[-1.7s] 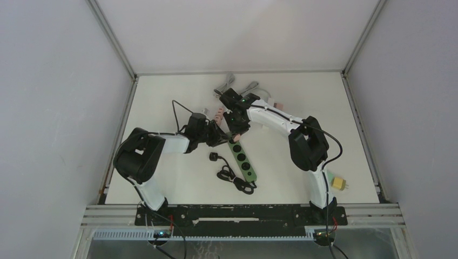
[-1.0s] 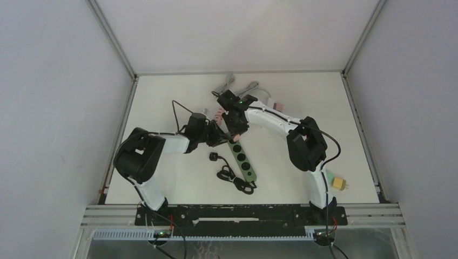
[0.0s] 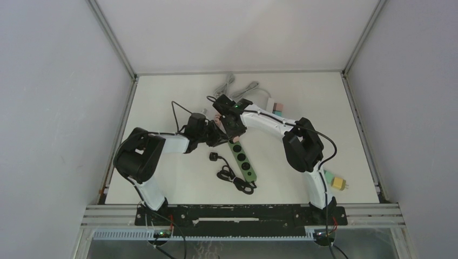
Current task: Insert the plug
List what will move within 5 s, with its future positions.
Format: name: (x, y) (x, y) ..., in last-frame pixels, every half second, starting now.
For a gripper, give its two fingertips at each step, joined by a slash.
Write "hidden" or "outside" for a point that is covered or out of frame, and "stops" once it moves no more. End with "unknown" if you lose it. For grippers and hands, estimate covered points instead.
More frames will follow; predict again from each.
robot's left gripper: (228, 140)/(230, 138) (228, 140)/(230, 138) (228, 141)/(230, 139) (228, 141)/(230, 139) (228, 141)/(230, 139) (228, 141)/(230, 139) (228, 141)/(230, 139) (228, 141)/(230, 139) (229, 144)/(232, 142) (222, 141)/(228, 138) (187, 125)/(202, 123)
robot's right gripper: (234, 137)/(239, 135) (233, 139)/(238, 136) (235, 138)/(240, 136) (233, 140)/(238, 138) (234, 141)/(238, 139) (233, 142)/(238, 140) (233, 140)/(237, 138) (230, 144)/(239, 141) (234, 152)/(244, 147) (242, 145)/(253, 141) (268, 144)/(283, 142)

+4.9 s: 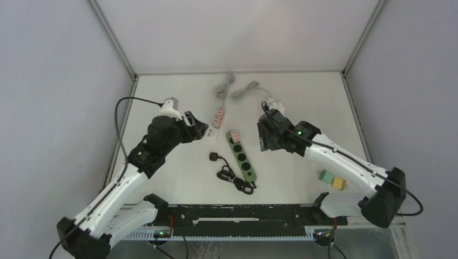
green plug adapter: (326, 177) (326, 177) (326, 177) (324, 174) (318, 167) (314, 162) (313, 161) (311, 160) (309, 160) (309, 160) hidden
robot's left gripper: (194, 128)/(207, 125) (162, 123)/(184, 122) (155, 126)/(178, 126) (152, 127)/(175, 127) (151, 127)/(175, 126) (152, 127)/(176, 126) (153, 127)/(177, 127) (156, 127)/(179, 127) (157, 127)/(180, 127) (158, 127)/(181, 128) (170, 130)/(192, 132)
robot's right gripper: (264, 144)/(278, 141) (294, 147)/(310, 151) (316, 158)/(330, 173) (323, 165)/(333, 182) (307, 156)/(317, 169) (308, 156)/(320, 167) (308, 156)/(322, 165) (302, 156)/(315, 163) (304, 156)/(316, 162) (305, 158)/(313, 162) (296, 146)/(306, 148)

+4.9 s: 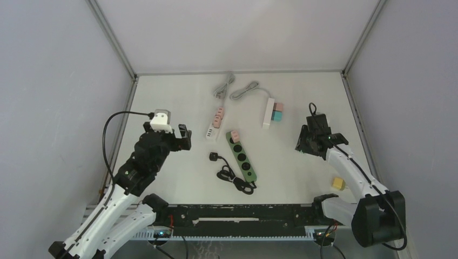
green plug adapter: hidden hidden (253, 146) (247, 148) (240, 150) (235, 149) (232, 141) (225, 134) (221, 126) (220, 122) (220, 121)
robot's left gripper: (168, 130)/(190, 131) (188, 135)/(207, 137) (205, 138)/(221, 141) (222, 144)/(233, 145) (230, 150)/(237, 151) (234, 150)/(237, 151) (228, 141)/(231, 142) (219, 132)/(222, 133) (217, 124)/(218, 126) (216, 120)/(217, 121) (217, 119)/(218, 121)
robot's right gripper: (298, 148)/(307, 150) (275, 144)/(284, 142) (253, 152)/(259, 145) (239, 159)/(243, 150) (236, 159)/(239, 149) (236, 158)/(239, 149) (236, 156)/(242, 143) (233, 141)/(244, 127) (226, 127)/(236, 121) (220, 124)/(223, 121) (221, 122)/(222, 120)

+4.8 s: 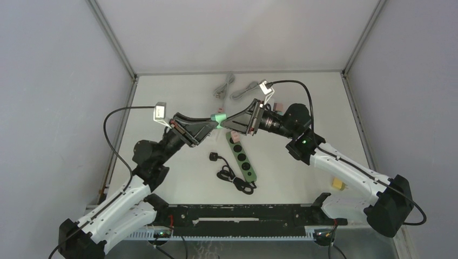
green plug adapter: (219, 120) (221, 122) (224, 126) (232, 132) (246, 139) (247, 145) (246, 147) (243, 147) (242, 145) stops
robot's left gripper: (216, 119)/(217, 121) (218, 120)/(219, 122) (217, 125)/(219, 129) (201, 129)/(213, 133) (186, 130)/(204, 133) (195, 135)/(212, 135) (209, 146)/(224, 142) (217, 150)/(228, 145) (225, 147)/(231, 142) (228, 148)/(233, 145) (230, 147)/(233, 144)
robot's right gripper: (221, 123)/(223, 121) (221, 122)/(222, 120) (225, 126)/(226, 125) (233, 132)/(235, 130) (247, 139)/(251, 137) (246, 145)/(252, 143) (245, 146)/(250, 144) (242, 147)/(247, 145) (239, 144)/(244, 142) stops

